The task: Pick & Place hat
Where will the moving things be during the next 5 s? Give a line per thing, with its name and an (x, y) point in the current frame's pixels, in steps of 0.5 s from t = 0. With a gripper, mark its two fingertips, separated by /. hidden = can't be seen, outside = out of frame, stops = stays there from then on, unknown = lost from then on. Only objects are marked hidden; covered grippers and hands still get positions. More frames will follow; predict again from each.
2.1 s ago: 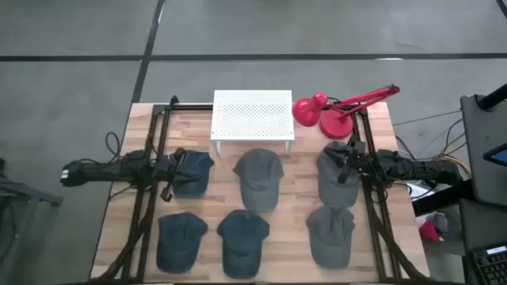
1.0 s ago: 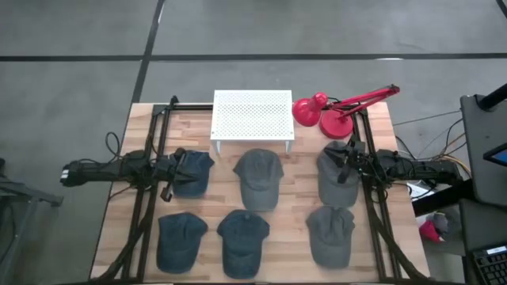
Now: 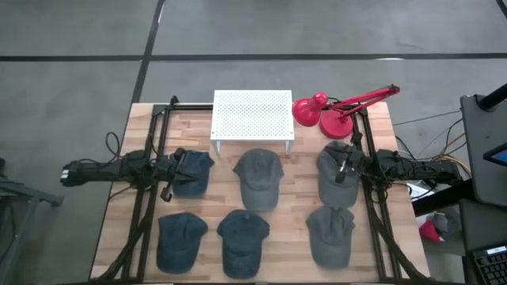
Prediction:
robot's right gripper: (325, 149)/(325, 148) (325, 147)/(326, 147) (327, 145)/(327, 145) (333, 140)/(333, 139) (342, 152)/(343, 151) (343, 167)/(349, 165) (339, 173)/(354, 171) (335, 174)/(350, 173) (330, 179)/(345, 179) (328, 182)/(343, 182) (327, 185)/(341, 185)

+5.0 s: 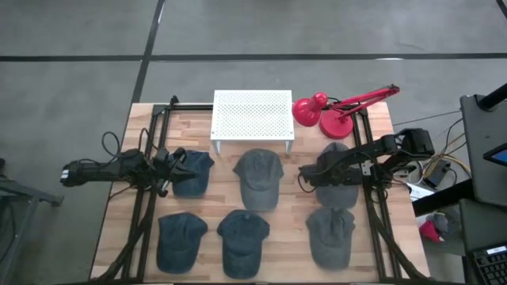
gray baseball cap: (337, 175) (333, 174) (326, 170) (317, 166) (294, 151) (276, 128) (272, 120) (273, 116) (275, 112) stops
robot's right gripper: (327, 185)/(341, 185) (329, 182)/(333, 182) (330, 176)/(330, 176) (323, 171)/(323, 171) (304, 148)/(304, 148) (280, 126)/(280, 126) (277, 116)/(277, 116) (273, 111)/(273, 111) (276, 113)/(276, 113) stops

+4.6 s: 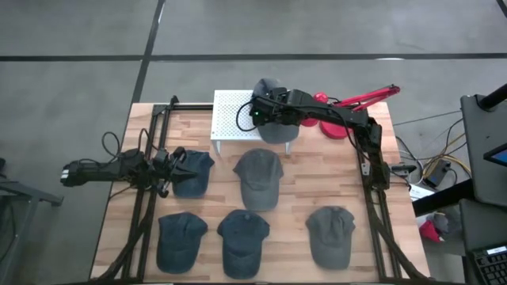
robot's right gripper: (275, 113)/(278, 113) (273, 114)/(280, 113) (270, 114)/(279, 112) (273, 140)/(279, 136) (290, 182)/(296, 179) (328, 214)/(338, 210) (337, 229)/(351, 225) (338, 237)/(354, 233) (333, 238)/(348, 236) (332, 234)/(346, 234) (336, 237)/(340, 236)

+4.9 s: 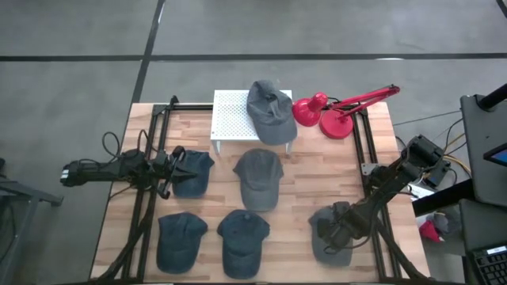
gray baseball cap: (332, 235) (318, 225) (304, 215) (291, 200) (280, 164) (276, 127) (279, 108) (275, 106) stops
robot's right gripper: (335, 236)/(342, 235) (334, 242)/(334, 242) (311, 234)/(311, 234) (300, 195)/(300, 194) (291, 158)/(291, 158) (288, 123)/(288, 123) (285, 109)/(285, 109) (282, 104)/(283, 104) (279, 108)/(280, 108) stops

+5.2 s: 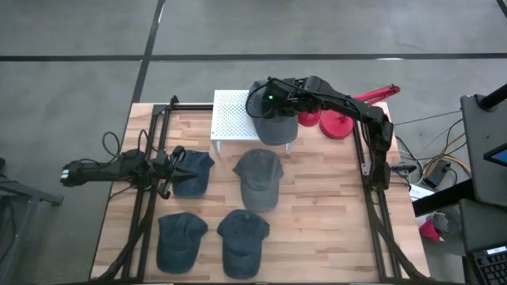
robot's right gripper: (282, 109)/(284, 109) (279, 111)/(286, 110) (275, 116)/(283, 115) (268, 141)/(274, 139) (272, 177)/(275, 174) (278, 197)/(281, 194) (281, 203)/(285, 200) (285, 212)/(290, 210) (281, 218)/(289, 217) (280, 217)/(290, 216) (275, 217)/(284, 216)

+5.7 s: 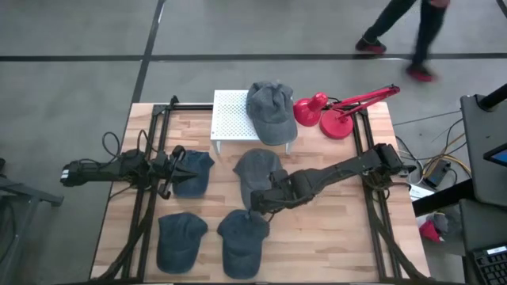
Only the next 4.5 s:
gray baseball cap: (259, 179) (259, 179) (259, 179) (259, 179) (259, 179) (259, 179) (260, 179) (264, 182) (268, 184) (269, 184)
robot's right gripper: (265, 202)/(275, 201) (263, 191)/(272, 191) (261, 186)/(271, 185) (259, 183)/(271, 182) (255, 180)/(268, 180) (256, 182)/(268, 181) (255, 184)/(267, 183) (261, 188)/(271, 189) (271, 191)/(274, 192) (279, 192)/(279, 192)

